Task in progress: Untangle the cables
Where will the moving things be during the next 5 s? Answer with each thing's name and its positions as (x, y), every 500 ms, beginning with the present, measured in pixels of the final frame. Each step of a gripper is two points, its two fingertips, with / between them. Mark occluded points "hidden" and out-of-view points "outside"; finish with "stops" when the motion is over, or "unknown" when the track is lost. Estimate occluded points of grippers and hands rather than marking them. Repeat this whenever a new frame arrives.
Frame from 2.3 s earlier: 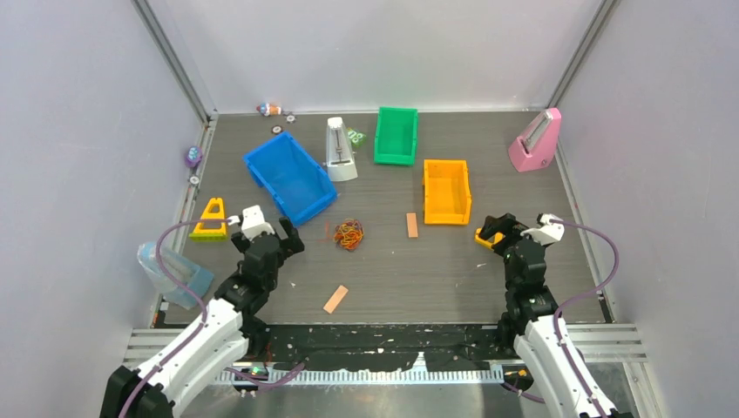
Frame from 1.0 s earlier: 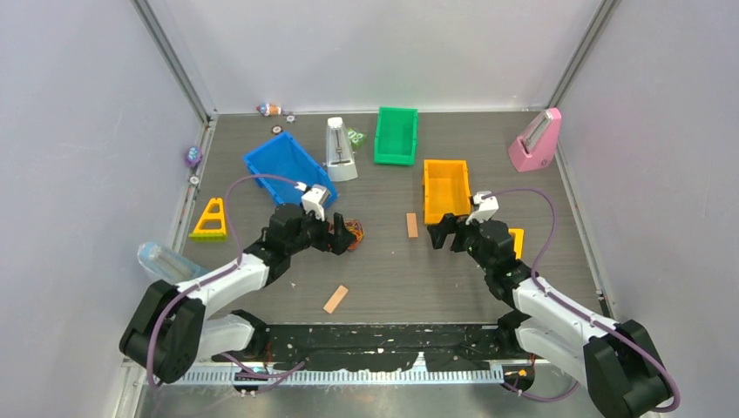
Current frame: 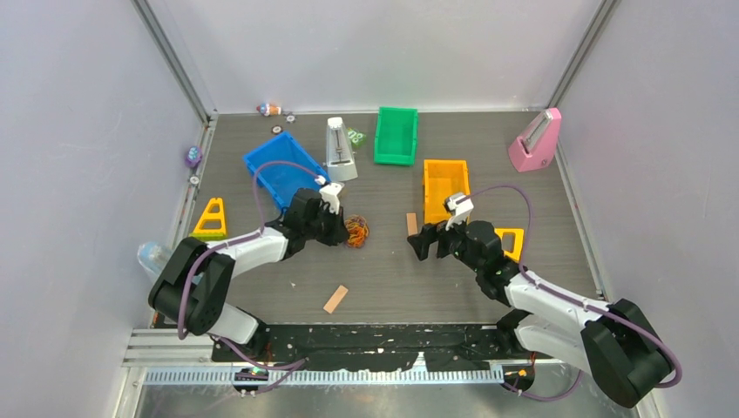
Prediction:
orange cable: (354, 232) (364, 240) (372, 247) (374, 237) (364, 234) (358, 239) (356, 244) (355, 243) (366, 237) (366, 240) (361, 247)
orange cable: (356, 233) (365, 241) (373, 249) (377, 238) (367, 235) (360, 241) (356, 246) (355, 246) (365, 240) (364, 245) (359, 254)
yellow cable: (357, 232) (366, 240) (375, 247) (386, 236) (379, 232) (366, 237) (364, 240) (366, 238) (380, 229) (381, 231) (374, 237)
yellow cable: (357, 233) (366, 241) (375, 248) (384, 238) (376, 234) (365, 239) (361, 243) (363, 241) (374, 234) (375, 235) (369, 240)
purple cable: (357, 230) (365, 238) (373, 244) (382, 234) (374, 231) (363, 235) (361, 237) (364, 235) (373, 229) (376, 233) (376, 239)
robot's left gripper: (348, 234)/(349, 235) (364, 245)/(365, 245) (369, 248)/(369, 248) (358, 233)/(358, 234) (336, 232)/(337, 232) (330, 243)/(344, 247) (340, 218)/(362, 229) (356, 240)/(363, 244) (353, 234)/(354, 234) (346, 236)/(347, 237) (338, 237)/(351, 242)
robot's right gripper: (409, 238)/(435, 226) (396, 244)/(418, 228) (376, 242)/(386, 233) (395, 228)/(396, 228) (431, 224)/(452, 225) (394, 238)/(419, 228) (371, 243)/(387, 234) (376, 241)/(377, 241) (408, 225)/(410, 225) (442, 228)/(457, 229) (403, 246)/(429, 236)

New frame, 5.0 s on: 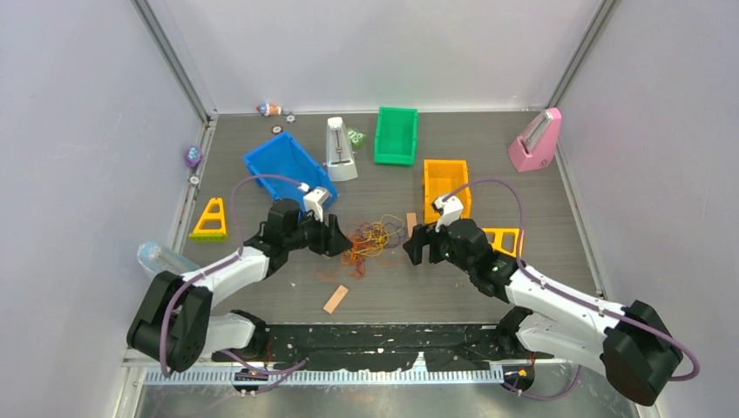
orange cable: (361, 247) (359, 247) (357, 246) (363, 238) (346, 221) (313, 208) (310, 199) (313, 196) (312, 193) (310, 189) (325, 208)
orange cable: (359, 254) (357, 255) (356, 256) (369, 254) (390, 256) (396, 259) (397, 260) (394, 261) (396, 262) (399, 270) (397, 275)
yellow cable: (375, 237) (366, 241) (356, 245) (377, 245) (403, 254) (406, 253) (408, 255) (410, 257) (412, 259) (415, 265) (417, 271)
yellow cable: (369, 240) (360, 243) (350, 246) (374, 247) (401, 254) (407, 255) (411, 257) (413, 259) (415, 262) (417, 267) (419, 275)
purple cable: (376, 239) (370, 243) (364, 247) (376, 248) (393, 256) (400, 258) (403, 261) (405, 262) (407, 264) (405, 270) (408, 275)
robot's left gripper: (339, 238)/(352, 243) (329, 228)/(347, 232) (349, 219)/(353, 220) (348, 204)/(349, 204) (287, 177)/(288, 177) (225, 155)/(226, 155) (258, 147)/(258, 147) (266, 146)/(266, 146) (260, 131)/(261, 131) (258, 125)/(258, 124) (275, 152)/(276, 151)
robot's right gripper: (405, 245)/(431, 235) (380, 240)/(406, 229) (368, 237)/(390, 231) (400, 240)/(403, 239) (428, 253)/(430, 253) (438, 253)/(441, 253) (414, 259)/(438, 253) (378, 244)/(401, 226) (373, 255)/(387, 244) (393, 258)/(395, 257) (393, 264)/(394, 263)

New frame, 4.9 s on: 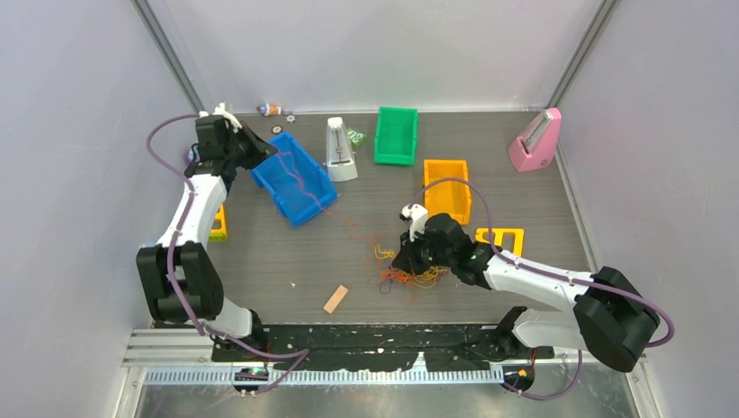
orange cable: (323, 206) (329, 216) (335, 227) (334, 226) (332, 225) (331, 222) (328, 215) (282, 175) (281, 174) (283, 170) (285, 157)
orange cable: (397, 275) (395, 274) (389, 267) (390, 267) (390, 268) (392, 270) (397, 277) (404, 285) (411, 286) (405, 283) (402, 281)
yellow cable: (418, 271) (412, 270) (408, 268) (409, 268) (410, 269) (412, 270) (415, 273) (427, 280) (433, 282) (428, 280) (426, 279)
yellow cable: (420, 275) (415, 274) (410, 271) (411, 271) (412, 271) (414, 273) (418, 277) (429, 282) (434, 284) (429, 283) (426, 282)
purple cable: (409, 275) (408, 275) (408, 270) (408, 271) (408, 271) (409, 273) (412, 276) (418, 285) (422, 286) stops
robot's left gripper: (275, 149)/(275, 149) (264, 147)/(276, 139) (273, 178)/(300, 165) (317, 245)/(342, 233) (334, 255)/(351, 234) (348, 251)/(355, 241) (327, 220)/(328, 219) (268, 171)/(268, 170) (270, 171)/(270, 170) (270, 149)/(270, 149) (289, 161)/(290, 161)
robot's right gripper: (394, 264)/(395, 263) (386, 260)/(387, 260) (383, 252)/(384, 251) (382, 252)/(384, 251) (385, 253)/(386, 252) (385, 254)/(386, 254) (392, 262)/(393, 261) (410, 271)/(411, 271) (416, 275)/(418, 274) (407, 270)/(408, 269) (402, 264)/(403, 264)

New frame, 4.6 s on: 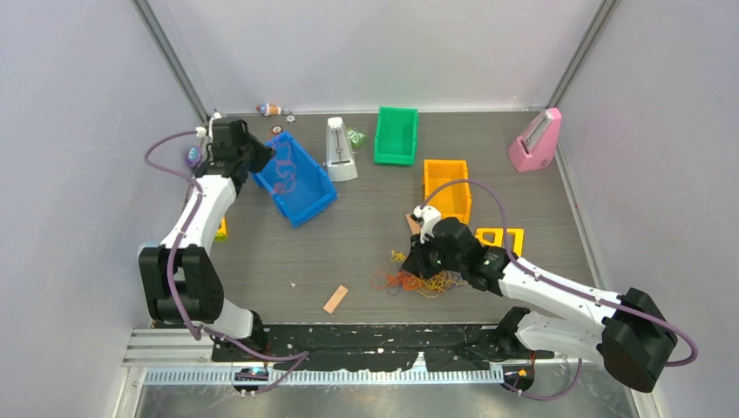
orange cable: (283, 169) (286, 152) (289, 156) (289, 180) (287, 160) (284, 120) (274, 138) (274, 166) (281, 174) (285, 179) (285, 181)
robot's left gripper: (275, 152)/(275, 152) (281, 146)/(282, 145) (280, 144)/(280, 143) (267, 159)/(268, 159) (278, 125)/(279, 125) (263, 93)/(264, 93) (253, 113)/(253, 113) (251, 144)/(251, 143) (260, 156)/(260, 155) (268, 163)/(269, 162) (272, 172)/(279, 164)

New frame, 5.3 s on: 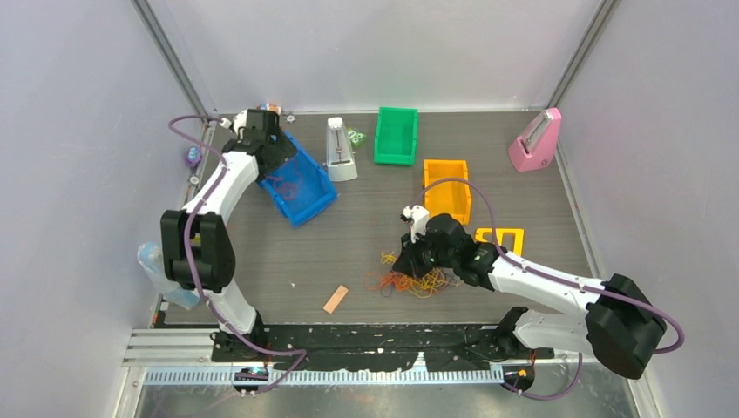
orange cable: (396, 282) (373, 282) (367, 284) (367, 284) (367, 284) (366, 285) (364, 286) (362, 287) (361, 288) (357, 287) (347, 280)
yellow cable: (420, 279) (395, 277) (389, 274) (389, 274) (389, 274) (389, 274) (389, 276) (388, 277) (386, 278) (383, 277) (376, 256)
yellow cable: (420, 282) (393, 278) (385, 276) (385, 275) (385, 275) (383, 276) (380, 279) (377, 281) (375, 283) (370, 282) (358, 271)
purple cable: (421, 281) (400, 279) (394, 278) (393, 277) (393, 277) (392, 278) (390, 279) (388, 280) (386, 281) (382, 280) (370, 266)
robot's left gripper: (267, 173)/(290, 154) (276, 196)/(304, 183) (314, 242)/(342, 241) (303, 259)/(333, 260) (337, 259)/(362, 268) (363, 255)/(386, 269) (380, 268)/(397, 277) (386, 271)/(387, 271) (385, 272)/(386, 272) (382, 270)/(383, 270) (363, 258)/(366, 259)
robot's right gripper: (394, 267)/(395, 266) (365, 265)/(380, 253) (388, 262)/(415, 249) (418, 275)/(446, 269) (421, 280)/(446, 277) (416, 280)/(436, 278) (398, 277)/(414, 275) (427, 263)/(441, 263) (415, 273)/(427, 272) (413, 266)/(415, 266) (419, 222)/(420, 222)

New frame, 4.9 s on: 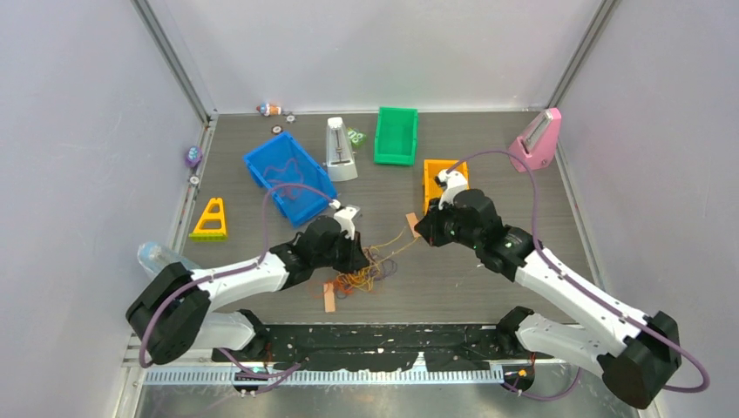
orange cable: (348, 282) (345, 269) (349, 260) (359, 249) (398, 245) (407, 246) (398, 243) (388, 239) (359, 231) (349, 245) (349, 256)
yellow cable: (375, 261) (381, 232) (399, 189) (428, 176) (433, 197) (432, 197) (465, 158) (502, 114) (515, 95) (417, 146) (397, 140)
yellow cable: (359, 275) (353, 251) (352, 243) (352, 235) (403, 234) (415, 235) (397, 237) (376, 238) (344, 227) (337, 239) (336, 249)
purple cable: (371, 270) (365, 246) (371, 240) (377, 228) (423, 239) (430, 238) (408, 230) (382, 221) (352, 210) (348, 224) (348, 236)
robot's left gripper: (366, 261)/(368, 262) (335, 250)/(347, 251) (317, 254)/(329, 254) (318, 245)/(319, 244) (339, 236)/(361, 246) (392, 225)/(413, 250) (427, 211)/(449, 231) (407, 218)/(409, 219) (353, 205)/(354, 205) (348, 223)/(349, 223) (350, 236)/(350, 236)
robot's right gripper: (417, 228)/(418, 227) (431, 194)/(432, 194) (464, 155)/(466, 155) (491, 145)/(492, 145) (469, 158)/(471, 157) (468, 156)/(469, 156) (452, 143)/(454, 143) (532, 64)/(534, 64) (554, 81)/(556, 81) (461, 101)/(463, 101) (419, 96)/(420, 96)

